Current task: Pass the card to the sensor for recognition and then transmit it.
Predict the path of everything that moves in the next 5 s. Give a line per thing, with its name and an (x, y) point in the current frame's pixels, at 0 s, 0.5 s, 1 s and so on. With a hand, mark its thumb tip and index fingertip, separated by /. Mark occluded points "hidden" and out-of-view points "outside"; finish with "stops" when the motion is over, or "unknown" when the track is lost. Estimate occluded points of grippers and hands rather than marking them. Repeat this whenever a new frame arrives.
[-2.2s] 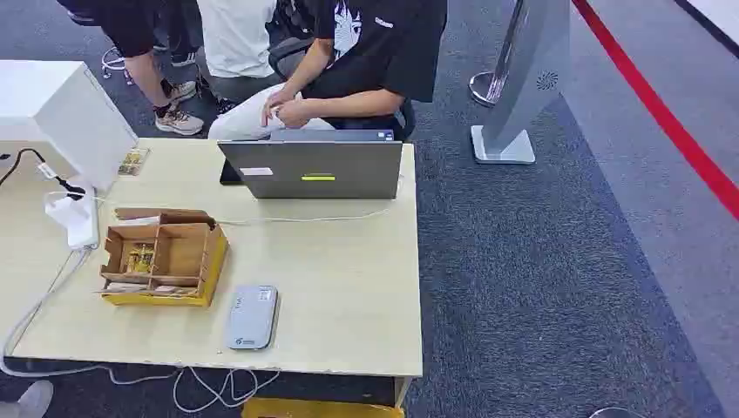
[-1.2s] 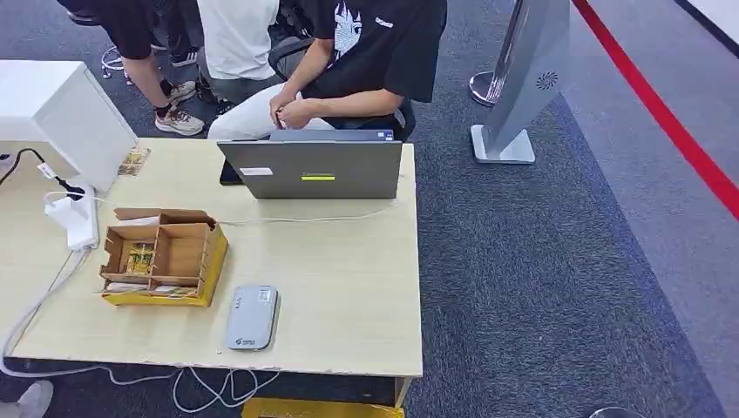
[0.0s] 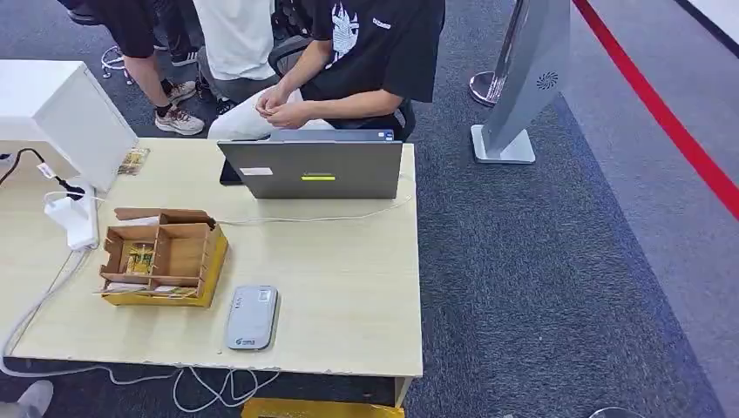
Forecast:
yellow printed card: (268, 111) (260, 105) (249, 98) (211, 150) (173, 201) (151, 232) (156, 228) (162, 221) (175, 231) (204, 261) (232, 291)
left robot hand: outside outside (109, 309)/(22, 266) (124, 288)/(68, 231) (139, 266)/(113, 195) (148, 253)/(143, 175) (153, 244)/(149, 188) (160, 230)/(155, 208) (175, 239)/(172, 223) (206, 268)/(204, 252) (237, 297)/(235, 282)
right robot hand: outside outside (473, 416)/(486, 401) (470, 416)/(480, 398) (466, 416)/(475, 394) stops
human hand on the left: (270, 107)/(261, 112) (262, 102)/(252, 104) (253, 96)/(241, 95) (215, 142)/(204, 139) (176, 187)/(166, 184) (156, 216)/(145, 212) (161, 214)/(146, 209) (170, 204)/(153, 201) (183, 192)/(168, 192) (188, 177)/(176, 177) (193, 162)/(184, 162)

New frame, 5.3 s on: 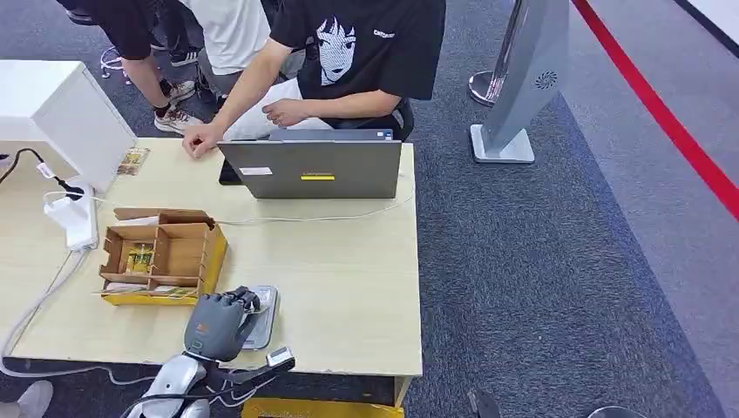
yellow printed card: (249, 308) (251, 301) (227, 256) (148, 215) (187, 164) (227, 114) (256, 103) hidden hidden hidden hidden
left robot hand: (255, 314)/(254, 299) (257, 309)/(257, 294) (234, 266)/(234, 251) (156, 218)/(151, 206) (184, 235)/(176, 203) (213, 252)/(201, 200) (232, 294)/(235, 235) (213, 313)/(220, 256) (198, 318)/(206, 262) (186, 314)/(190, 257) (182, 306)/(184, 258)
human hand on the left: (196, 154)/(188, 152) (197, 155)/(189, 154) (196, 155)/(188, 152) (163, 196)/(141, 185) (196, 153)/(177, 147) (228, 110)/(213, 110) (257, 101)/(246, 104) (266, 107)/(258, 111) (269, 110)/(263, 116) stops

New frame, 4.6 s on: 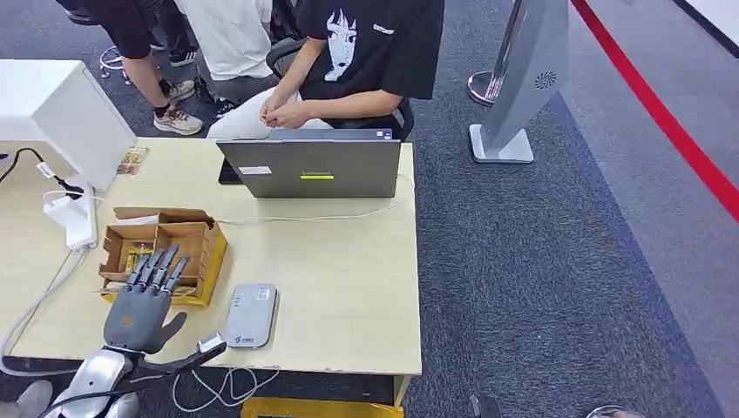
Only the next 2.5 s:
thin printed card: (173, 292) (173, 292) (173, 286) (161, 226) (163, 200) (219, 115)
left robot hand: (184, 313)/(187, 256) (181, 304)/(184, 259) (180, 289)/(177, 276) (168, 228)/(164, 216) (163, 209)/(161, 197) (157, 242)/(97, 204)
human hand on the left: (270, 112)/(263, 120) (270, 112)/(263, 120) (173, 229)/(149, 230) (167, 208)/(135, 210) (160, 193)/(137, 192) (210, 111)/(195, 113)
human hand on the right: (267, 114)/(270, 122) (267, 114)/(270, 122) (254, 126)/(266, 130) (253, 128)/(266, 131) (253, 127)/(265, 131) (262, 119)/(261, 128)

